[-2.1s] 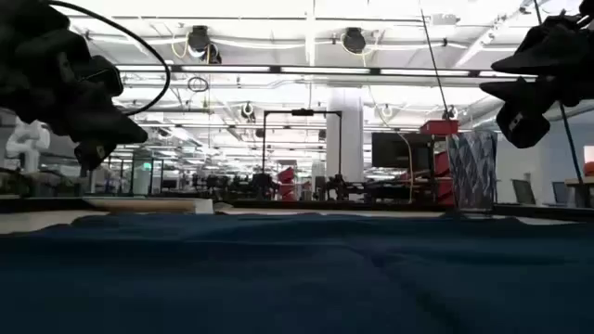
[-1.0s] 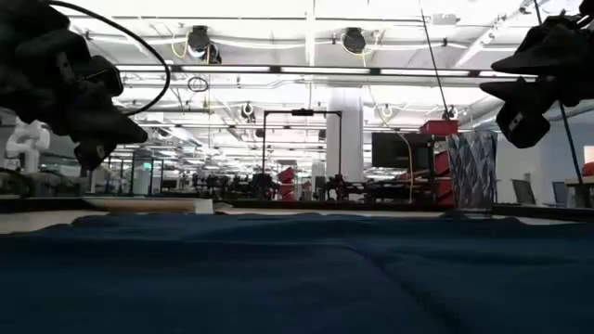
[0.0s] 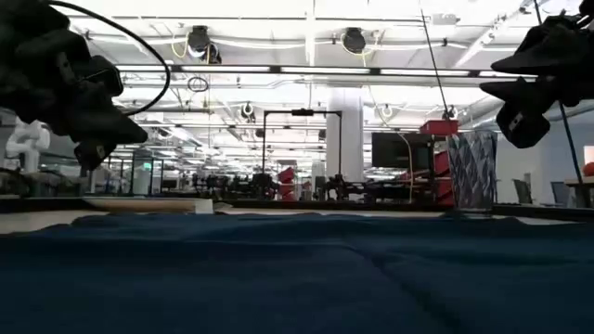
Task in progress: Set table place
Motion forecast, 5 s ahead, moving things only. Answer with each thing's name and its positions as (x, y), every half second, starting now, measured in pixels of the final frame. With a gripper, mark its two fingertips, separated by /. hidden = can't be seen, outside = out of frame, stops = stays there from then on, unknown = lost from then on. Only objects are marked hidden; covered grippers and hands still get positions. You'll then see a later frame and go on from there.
left gripper: (146, 137)/(140, 133) (146, 137)/(140, 133) (151, 110)/(143, 104) (158, 76)/(146, 68) (165, 43)/(149, 32) outside outside (223, 128)/(226, 125) (220, 164)/(225, 162) (198, 184)/(203, 181) (197, 186)/(201, 184)
right gripper: (491, 67)/(479, 85) (489, 44)/(478, 67) (488, 34)/(478, 50) (488, 27)/(477, 34) (488, 20)/(477, 19) outside outside (485, 71)/(493, 80) (468, 130)/(479, 139) (449, 132)/(456, 143) (439, 126)/(445, 137)

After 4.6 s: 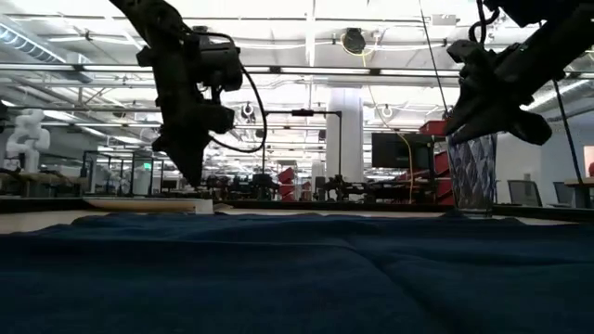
dark blue cloth napkin: (297, 269) (297, 269) (297, 269) (297, 269) (297, 269) (297, 269) (297, 269) (295, 269) (290, 267) (280, 263) (276, 260)
left gripper: (194, 187)/(199, 185) (197, 186)/(202, 183) (201, 185)/(205, 182) (204, 184)/(209, 181) (180, 194)/(186, 191) (178, 202)/(188, 200) (175, 212)/(184, 211) (181, 203)/(189, 202) (194, 181)/(200, 181) (215, 154)/(220, 153) (232, 141)/(237, 139)
right gripper: (445, 133)/(451, 144) (438, 124)/(444, 135) (432, 116)/(437, 127) (425, 108)/(430, 119) (424, 113)/(431, 123) (424, 115)/(432, 125) (427, 122)/(436, 130) stops

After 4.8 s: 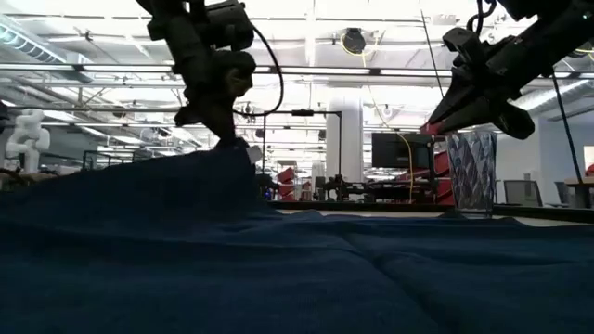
dark blue cloth napkin: (275, 260) (279, 261) (283, 262) (289, 258) (307, 232) (318, 223) (308, 215) (300, 212) (303, 216) stops
left gripper: (228, 143)/(233, 141) (238, 138)/(243, 136) (248, 133)/(252, 131) (254, 131)/(257, 129) (240, 142)/(244, 140) (250, 162)/(254, 160) (258, 163)/(262, 161) (255, 157)/(263, 155) (250, 157)/(262, 157) (255, 159)/(268, 157) (274, 161)/(285, 152)

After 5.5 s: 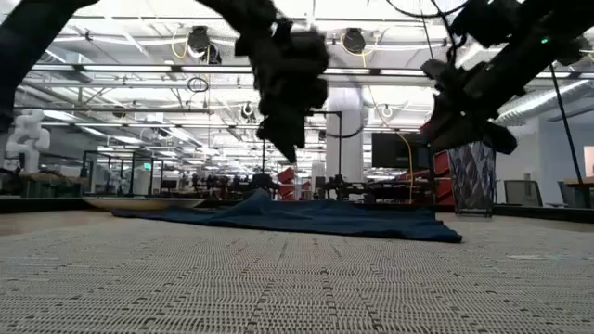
dark blue cloth napkin: (306, 219) (306, 219) (320, 221) (343, 224) (370, 232) (374, 232) (376, 232) (376, 232) hidden hidden hidden
beige woven placemat: (297, 278) (297, 278) (297, 279) (297, 279) (297, 281) (297, 281) (297, 281) (297, 281) (292, 225) (290, 186) (293, 267)
left gripper: (293, 163)/(302, 147) (338, 112)/(350, 96) (343, 97)/(357, 83) (323, 107)/(336, 97) (307, 123)/(319, 115) (297, 166)/(309, 156) (286, 199)/(301, 191) (276, 225)/(294, 221) (262, 243)/(277, 239) (190, 209)/(204, 205) (29, 147)/(43, 144)
right gripper: (420, 141)/(432, 150) (404, 175)/(416, 177) (427, 198)/(434, 197) (477, 214)/(476, 211) (520, 220)/(514, 216) (505, 186)/(495, 176) outside outside outside outside outside

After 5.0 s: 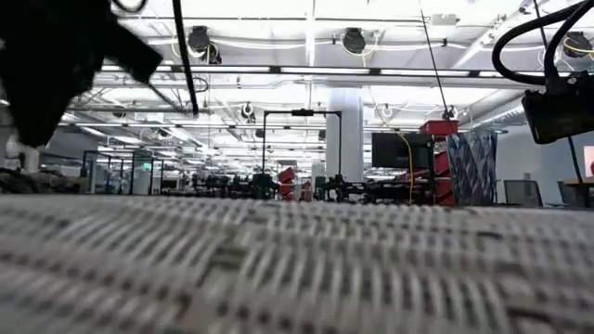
dark blue cloth napkin: hidden (218, 236) (203, 241) (200, 241) (200, 240) (200, 240) (207, 236) (220, 229) (223, 230) (218, 235) (218, 235)
beige woven placemat: (293, 267) (303, 277) (310, 281) (311, 281) (311, 281) (311, 281) (317, 277) (328, 269) (320, 272) (306, 280) (306, 280)
left gripper: (29, 147)/(43, 144) (195, 154)/(214, 151) (249, 195)/(268, 193) (277, 208)/(295, 206) (287, 191)/(301, 188) (284, 162)/(293, 156) (254, 158)/(260, 151) (205, 171)/(210, 165) (154, 186)/(150, 179) (115, 189)/(96, 184) (106, 197)/(79, 196)
right gripper: outside (575, 224)/(564, 218) (483, 196)/(470, 182) (460, 190)/(446, 176) (466, 196)/(451, 184) (475, 205)/(461, 196) (479, 200)/(466, 192) (478, 185)/(468, 177) (471, 188)/(461, 180) (457, 200)/(445, 192) (448, 200)/(436, 192)

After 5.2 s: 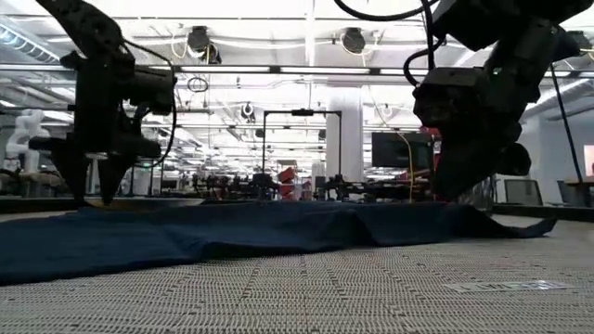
dark blue cloth napkin: (218, 235) (215, 234) (212, 233) (208, 230) (204, 227) (200, 225) (199, 221) (199, 221) (199, 221) (202, 223) (206, 223)
left gripper: (107, 204)/(80, 203) (110, 202)/(92, 201) (113, 200)/(104, 200) (125, 191)/(119, 191) (141, 181)/(134, 181) (156, 171)/(149, 171) (177, 164)/(172, 165) (176, 164)/(171, 165) (172, 165)/(166, 166) (152, 171)/(145, 172) (138, 175)/(132, 175)
right gripper: (446, 200)/(434, 192) (426, 185)/(414, 177) (405, 170)/(394, 162) (381, 173)/(371, 167) (357, 181)/(349, 177) (332, 189)/(326, 187) (336, 208)/(329, 204) (337, 208)/(330, 206) (335, 199)/(329, 197) (357, 206)/(350, 204) (395, 203)/(389, 201)

